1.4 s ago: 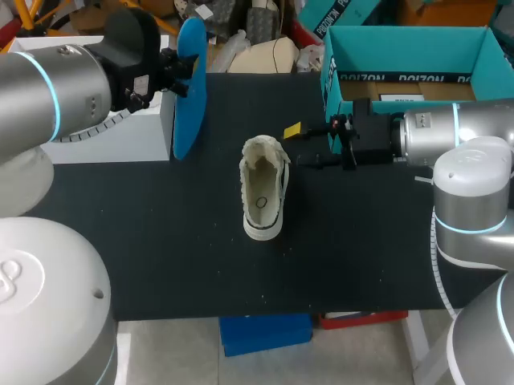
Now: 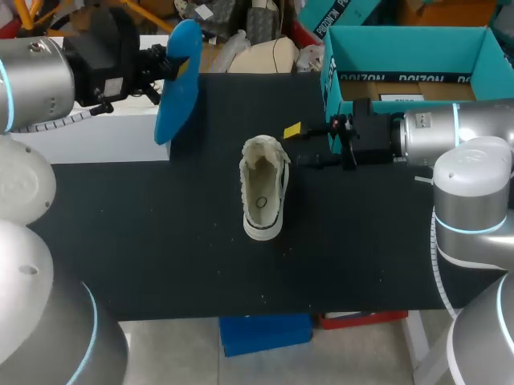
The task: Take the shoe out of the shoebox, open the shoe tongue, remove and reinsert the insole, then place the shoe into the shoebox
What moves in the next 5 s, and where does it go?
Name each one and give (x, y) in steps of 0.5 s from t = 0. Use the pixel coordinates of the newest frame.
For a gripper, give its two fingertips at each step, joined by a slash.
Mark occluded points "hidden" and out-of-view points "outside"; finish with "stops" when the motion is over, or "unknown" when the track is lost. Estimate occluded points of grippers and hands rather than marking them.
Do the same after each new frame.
white insole with blue underside: (179, 82) (184, 94) (189, 106) (194, 119) (196, 153) (204, 157) (217, 193) (228, 205) (232, 188) (230, 184) (227, 180)
robot's left gripper: (184, 57)/(187, 59) (190, 90)/(190, 94) (181, 104)/(181, 109) (194, 116)/(194, 121) (191, 171)/(191, 175) (196, 180)/(196, 184) (211, 226)/(211, 228) (224, 236)/(224, 238) (231, 216)/(232, 218) (226, 212)/(226, 214) (227, 209)/(227, 211)

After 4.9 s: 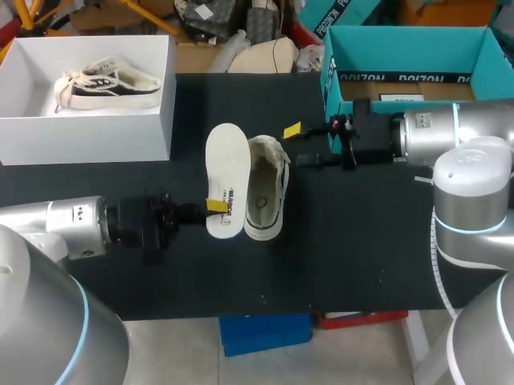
robot's left gripper: (227, 209)/(227, 211) (227, 209)/(227, 211) (227, 209)/(227, 211) (227, 209)/(227, 211) (226, 209)/(227, 211) (212, 201)/(206, 212) (200, 196)/(176, 209) (201, 200)/(167, 209) (222, 188)/(186, 201) (237, 181)/(196, 195) (241, 183)/(195, 194)
robot's right gripper: (284, 136)/(295, 159) (273, 142)/(283, 166) (242, 155)/(251, 176) (228, 168)/(232, 178) (226, 176)/(227, 177) stops

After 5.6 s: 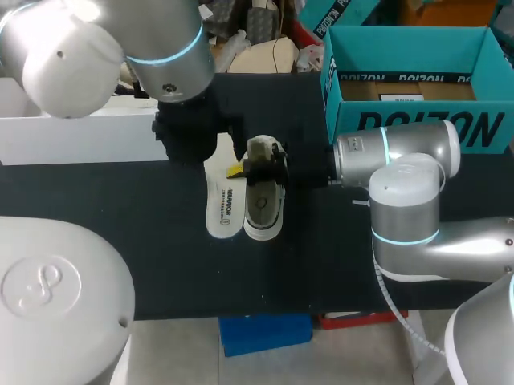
robot's left gripper: (239, 159)/(192, 164) (235, 126)/(191, 131) (234, 111)/(192, 119) (235, 144)/(190, 153) (225, 167)/(182, 183) (201, 173)/(168, 198) (194, 174)/(172, 202) (192, 181)/(183, 208) (203, 180)/(205, 201) (216, 185)/(219, 193) (222, 189)/(224, 194)

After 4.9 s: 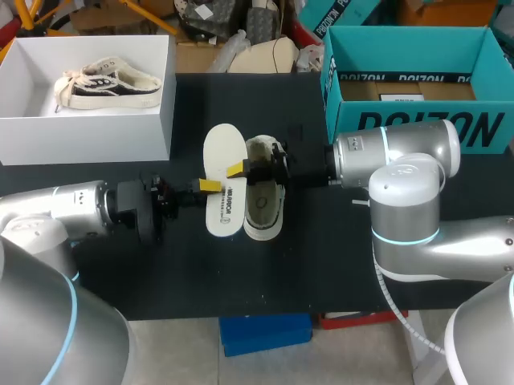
white insole with blue underside: (226, 180) (226, 187) (222, 204) (213, 221) (214, 229) (222, 234) (231, 236) (244, 228) (255, 208) (258, 202) (262, 196)
robot's left gripper: (221, 188)/(222, 193) (226, 193)/(227, 194) (219, 225)/(218, 227) (211, 234)/(210, 235) (213, 243)/(212, 244) (218, 248)/(216, 249) (226, 247)/(224, 248) (242, 235)/(240, 237) (255, 213)/(253, 214) (263, 198)/(262, 200) (272, 196)/(260, 206)
robot's right gripper: (226, 175)/(226, 176) (226, 174)/(227, 176) (238, 149)/(254, 161) (251, 156)/(279, 168) (252, 162)/(281, 172) (275, 177)/(308, 187) (295, 184)/(331, 195) stops

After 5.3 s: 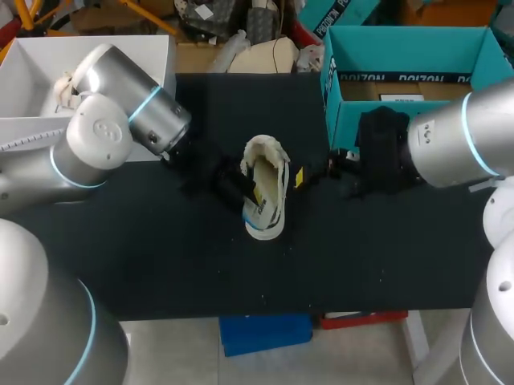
white insole with blue underside: (263, 192) (267, 187) (271, 186) (272, 187) (272, 188) (273, 188) (273, 185) stops
robot's left gripper: (262, 204)/(251, 212) (257, 207)/(254, 209) (266, 202)/(264, 204) (272, 209)/(270, 211) (272, 220)/(270, 223) (277, 211)/(275, 213) (277, 205)/(275, 207) (272, 200)/(270, 202) (274, 198)/(272, 201) (278, 201)/(275, 203) (282, 190)/(266, 201)

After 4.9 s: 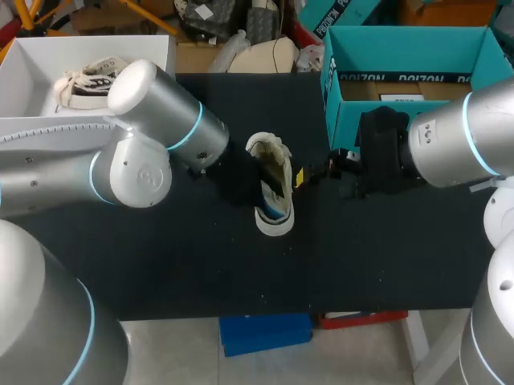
robot's left gripper: (282, 197)/(271, 205) (277, 185)/(259, 195) (265, 196)/(265, 196) (276, 211)/(276, 211) (283, 196)/(283, 196) (260, 127)/(260, 127) (266, 135)/(266, 135) (265, 169)/(265, 169) (266, 163)/(261, 165) (259, 160)/(240, 166) (241, 144)/(207, 170)

